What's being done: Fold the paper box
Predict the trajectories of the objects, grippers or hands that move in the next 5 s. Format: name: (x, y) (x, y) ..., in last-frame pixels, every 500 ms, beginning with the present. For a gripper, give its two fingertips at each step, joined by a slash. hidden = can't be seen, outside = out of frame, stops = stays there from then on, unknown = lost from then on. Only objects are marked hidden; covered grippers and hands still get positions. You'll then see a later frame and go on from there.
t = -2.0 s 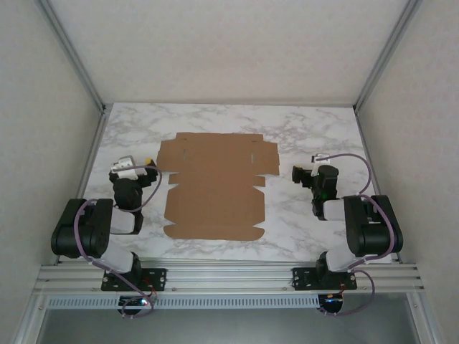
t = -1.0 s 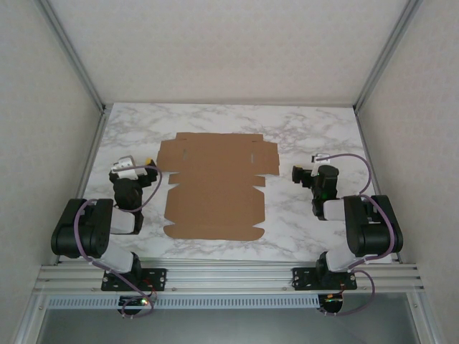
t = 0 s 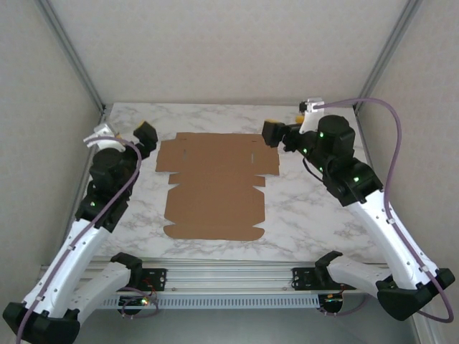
robot's left gripper: (120, 136)/(144, 122) (159, 186)/(179, 173) (170, 189)/(185, 179) (181, 186)/(195, 178) (183, 182)/(196, 174) (184, 185)/(196, 177) stops
robot's right gripper: (266, 122)/(294, 119) (254, 160)/(275, 163) (251, 172)/(269, 177) (246, 189)/(264, 195) (245, 186)/(259, 194) (265, 167)/(270, 180) (267, 165)/(270, 178) (272, 164)/(276, 179) (271, 154)/(273, 169) (270, 143)/(272, 157) (267, 126)/(269, 138)

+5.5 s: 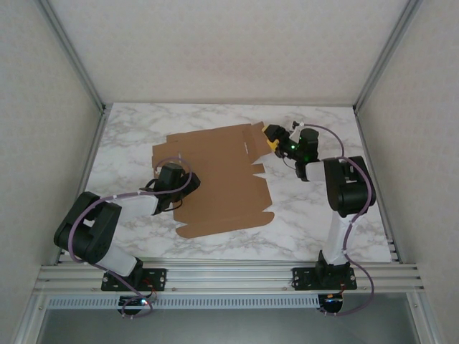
brown cardboard box blank: (215, 178) (215, 179) (215, 179) (215, 179) (214, 178) (213, 176) (213, 175) (215, 174) (217, 173) (248, 141) (322, 79)
robot's left gripper: (182, 189)/(195, 180) (182, 189)/(195, 181) (182, 190)/(195, 181) (182, 190)/(195, 181) (182, 189)/(194, 181) (181, 189)/(194, 181) (181, 189)/(194, 181) (179, 184)/(195, 174) (172, 177)/(189, 167) (157, 160)/(175, 150) (150, 163)/(169, 152)
robot's right gripper: (263, 129)/(268, 140) (270, 138)/(277, 152) (260, 152)/(268, 168) (259, 144)/(265, 162) (258, 140)/(264, 156) (263, 129)/(267, 142) (256, 136)/(260, 143) (263, 136)/(264, 137) (267, 134)/(267, 134) (292, 91)/(292, 91) (328, 31)/(328, 31)

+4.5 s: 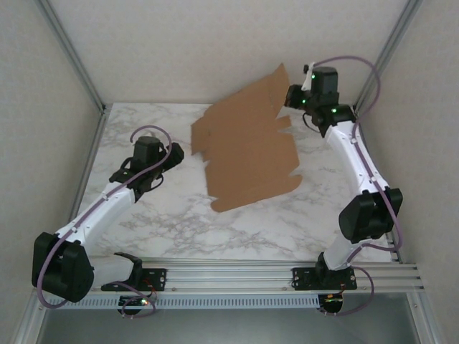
brown cardboard box blank: (248, 141) (322, 79) (277, 132) (226, 153) (216, 158) (220, 163) (225, 168) (227, 176) (227, 176) (227, 176) (227, 170)
robot's left gripper: (157, 160)/(176, 150) (150, 163)/(169, 152) (144, 163)/(162, 151) (140, 163)/(158, 150) (153, 160)/(170, 148) (185, 171)/(194, 165) (200, 173)/(200, 173) (203, 164)/(204, 164) (198, 142)/(198, 142) (197, 179)/(197, 179) (198, 173)/(198, 173)
robot's right gripper: (291, 92)/(291, 92) (329, 31)/(329, 31) (200, 136)/(200, 136) (218, 121)/(224, 121) (247, 164)/(247, 164) (255, 178)/(255, 178) (253, 186)/(253, 186) (222, 209)/(222, 209) (250, 147)/(260, 151) (288, 139)/(300, 146) (290, 151)/(301, 159)

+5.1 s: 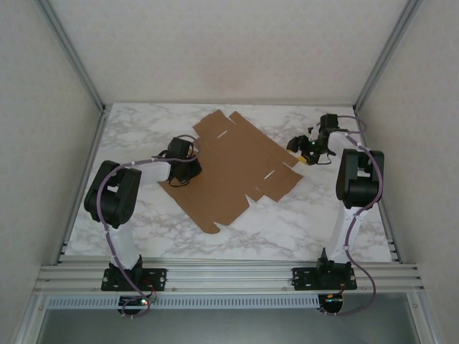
brown cardboard box blank: (227, 169) (224, 168) (222, 167) (220, 165) (214, 162) (209, 160) (208, 160) (206, 161) (206, 162) (206, 161) (204, 157)
robot's left gripper: (197, 171)/(197, 171) (193, 169)/(193, 169) (192, 169)/(192, 169) (191, 168)/(191, 168) (187, 148)/(197, 142) (218, 130)/(231, 120) (222, 130)/(234, 121) (224, 122)/(236, 111) (224, 126)/(236, 116) (229, 123)/(233, 119) (231, 120)/(231, 120)
robot's right gripper: (288, 150)/(298, 159) (286, 154)/(293, 160) (285, 156)/(290, 161) (281, 159)/(281, 159) (273, 149)/(273, 149) (264, 146)/(264, 146) (263, 146)/(263, 146) (260, 148)/(261, 148) (260, 149)/(260, 149) (261, 148)/(262, 148) (258, 150)/(264, 147)

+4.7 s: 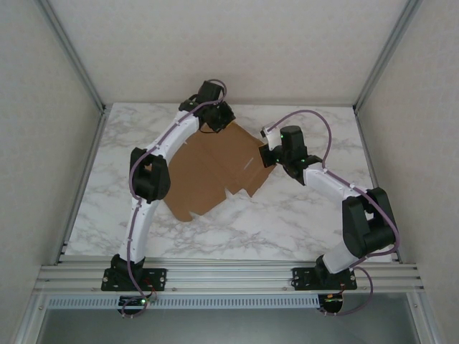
brown cardboard box blank: (207, 160) (202, 156) (209, 156) (205, 159) (201, 163) (199, 164) stops
robot's left gripper: (232, 121)/(232, 120) (229, 119)/(229, 118) (227, 118)/(227, 118) (204, 118)/(204, 118) (193, 127)/(193, 127) (192, 131)/(192, 131) (191, 132)/(191, 132) (192, 135)/(192, 135) (191, 135)/(191, 135) (190, 135)/(190, 134) (190, 131)/(190, 131)
robot's right gripper: (261, 147)/(262, 147) (253, 149)/(266, 144) (263, 124)/(272, 127) (260, 137)/(268, 142) (250, 133)/(257, 139) (236, 136)/(244, 142) (231, 142)/(240, 149) (230, 140)/(240, 148) (225, 137)/(234, 146) (225, 136)/(229, 141) (225, 128)/(234, 137)

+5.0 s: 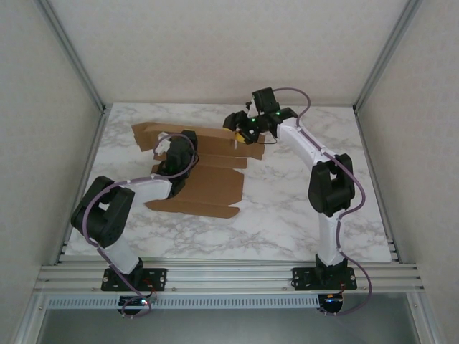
brown cardboard box blank: (198, 166) (204, 166) (205, 169) (202, 170) (202, 169) (201, 170) (201, 171) (200, 174) (199, 176) stops
robot's left gripper: (191, 131)/(191, 131) (197, 130)/(197, 130) (196, 136)/(196, 135) (193, 134)/(193, 134) (193, 134)/(193, 134) (192, 135)/(192, 135) (192, 135)/(192, 135) (192, 138)/(192, 137) (191, 140)/(191, 140) stops
robot's right gripper: (225, 128)/(235, 137) (257, 121)/(270, 129) (257, 152)/(264, 154) (248, 155)/(258, 158) (241, 152)/(249, 156) (233, 151)/(240, 156) (224, 156)/(232, 159) (245, 146)/(253, 147) (282, 126)/(286, 127) (254, 154)/(259, 152) (242, 157)/(247, 154)

